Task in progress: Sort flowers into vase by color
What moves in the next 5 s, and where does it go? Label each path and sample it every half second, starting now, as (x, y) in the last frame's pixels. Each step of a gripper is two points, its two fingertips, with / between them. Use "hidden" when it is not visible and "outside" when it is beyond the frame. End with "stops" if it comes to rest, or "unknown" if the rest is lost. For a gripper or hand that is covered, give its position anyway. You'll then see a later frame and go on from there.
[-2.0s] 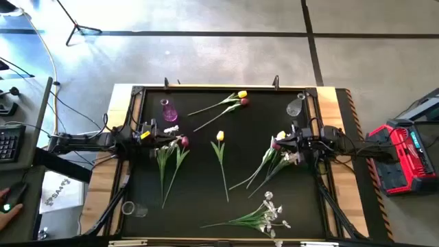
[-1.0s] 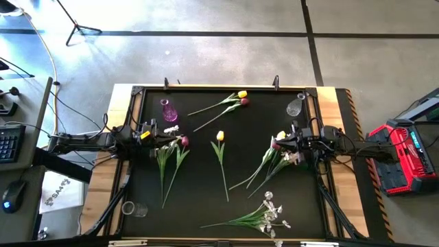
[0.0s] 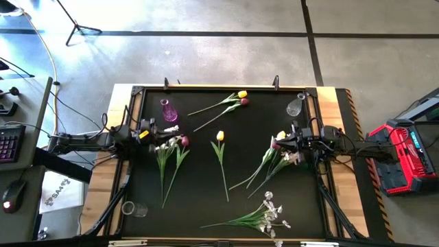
left gripper: (177, 134)/(177, 132) (176, 132)/(176, 130) (174, 129)/(174, 127) (178, 128)/(178, 126) (198, 124)/(198, 122) (217, 118)/(221, 114) (217, 114)/(225, 109) (217, 112)/(225, 105) (215, 111)/(222, 104) (215, 111)/(219, 106) (215, 110)/(217, 107)
right gripper: (275, 141)/(275, 143) (275, 141)/(275, 143) (275, 141)/(275, 143) (281, 122)/(281, 124) (274, 122)/(274, 124) (267, 114)/(267, 117) (259, 124)/(259, 126) (256, 131)/(256, 133) (254, 133)/(254, 135) (252, 132)/(252, 134) (250, 130)/(250, 132)

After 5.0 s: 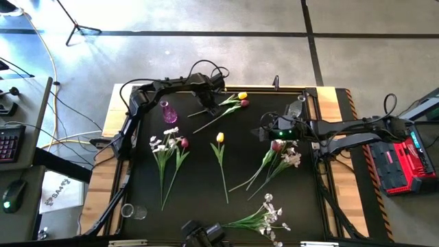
yellow tulip: (222, 104) (222, 102) (240, 94) (254, 97) (258, 106) (257, 112) (257, 115) (257, 115) (255, 113) (240, 105) (214, 103)
left gripper: (215, 110)/(217, 107) (215, 108)/(217, 105) (227, 104)/(229, 101) (237, 110)/(240, 107) (242, 115)/(245, 110) (244, 116)/(248, 108) (251, 113)/(256, 102) (257, 110)/(261, 101) (259, 109)/(260, 106) (244, 98)/(246, 95) (215, 98)/(216, 95)
right gripper: (250, 130)/(250, 132) (250, 129)/(250, 132) (252, 113)/(251, 117) (250, 103)/(250, 111) (250, 106)/(250, 113) (251, 113)/(251, 116) (250, 116)/(250, 119) (250, 116)/(250, 119) (251, 114)/(251, 119) (255, 110)/(255, 117) (254, 109)/(253, 116)

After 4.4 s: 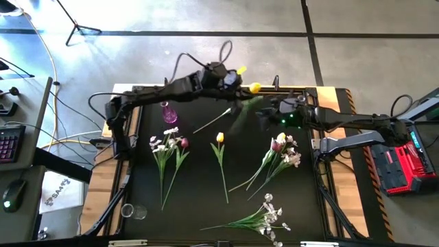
yellow tulip: (246, 105) (219, 104) (192, 102) (169, 100) (161, 93) (152, 86) (154, 89) stops
left gripper: (250, 98)/(252, 95) (221, 98)/(222, 95) (192, 97)/(192, 94) (166, 96)/(167, 93) (159, 91)/(160, 89) (151, 86)/(152, 84) (152, 89)/(154, 86) (155, 92)/(157, 88) (154, 88)/(156, 80) (160, 90)/(164, 84) (174, 106)/(178, 99)
right gripper: (255, 110)/(255, 117) (254, 109)/(253, 116) (254, 108)/(251, 115) (253, 108)/(249, 115) (253, 108)/(249, 115) (252, 109)/(248, 116) (250, 117)/(250, 125) (248, 124)/(251, 132) (246, 128)/(250, 136) (224, 140)/(232, 145) (217, 146)/(224, 148)

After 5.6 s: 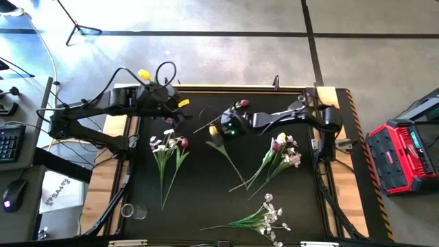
yellow tulip: (225, 152) (215, 117) (216, 108) (211, 102) (187, 85) (171, 79) (165, 82) (155, 80) (151, 75) (154, 72) (156, 73)
left gripper: (189, 121)/(193, 115) (197, 113)/(192, 101) (215, 115)/(212, 101) (211, 105)/(210, 99) (188, 87)/(188, 84) (171, 81)/(171, 78) (166, 86)/(166, 84) (157, 87)/(157, 84) (154, 82)/(154, 79) (156, 79)/(157, 77) (158, 79)/(158, 77)
right gripper: (217, 139)/(219, 141) (211, 102)/(211, 105) (213, 95)/(213, 97) (215, 92)/(214, 96) (227, 91)/(229, 98) (229, 92)/(231, 98) (228, 93)/(229, 99) (227, 94)/(229, 101) (226, 97)/(228, 103) stops

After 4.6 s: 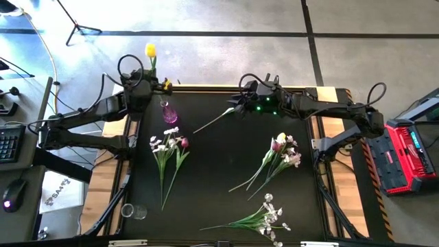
yellow tulip: (155, 72) (156, 73) (157, 73) (157, 74) (158, 74) (161, 83) (164, 87) stops
left gripper: (157, 79)/(158, 76) (158, 79)/(158, 77) (158, 80)/(159, 77) (158, 81)/(159, 78) (158, 81)/(159, 78) (162, 90)/(162, 87) (165, 95)/(160, 89) (163, 90)/(158, 77) (162, 89)/(164, 77) (161, 89)/(165, 79) (162, 87)/(159, 78)
right gripper: (226, 99)/(228, 105) (226, 99)/(228, 105) (226, 99)/(228, 105) (227, 97)/(229, 103) (229, 94)/(230, 100) (231, 97)/(233, 103) (240, 112)/(244, 119) (256, 134)/(263, 138) (262, 155)/(270, 159) (268, 154)/(275, 159) (269, 151)/(276, 156)

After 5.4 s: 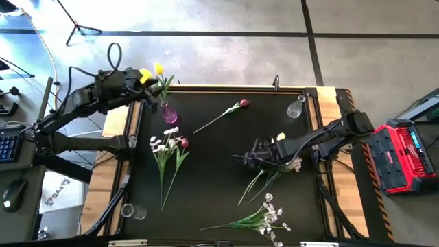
yellow tulip: (268, 161) (268, 162) (269, 163) (270, 164) (268, 162) (256, 151) (237, 126) (230, 108) (227, 101) (226, 104) (226, 105)
red tulip: (261, 174) (262, 174) (264, 175) (265, 176) (265, 175) (260, 172) (251, 164) stops
pale pink flower bunch: (281, 167) (281, 168) (282, 169) (282, 170) (281, 170) (276, 165) (265, 154) stops
left gripper: (164, 88)/(158, 80) (166, 93)/(163, 85) (167, 99)/(168, 90) (169, 104)/(173, 94) (172, 106)/(176, 95) (175, 106)/(177, 96) (191, 108)/(188, 100) (212, 109)/(210, 99) (227, 111)/(224, 100) (228, 108)/(226, 104) (227, 108)/(226, 105)
right gripper: (272, 150)/(276, 152) (272, 149)/(276, 151) (273, 148)/(276, 150) (274, 146)/(276, 148) (270, 143)/(272, 145) (254, 133)/(256, 135) (232, 109)/(234, 111) (225, 93)/(225, 96) (222, 86)/(222, 89) (222, 89)/(222, 92) (222, 89)/(222, 97)

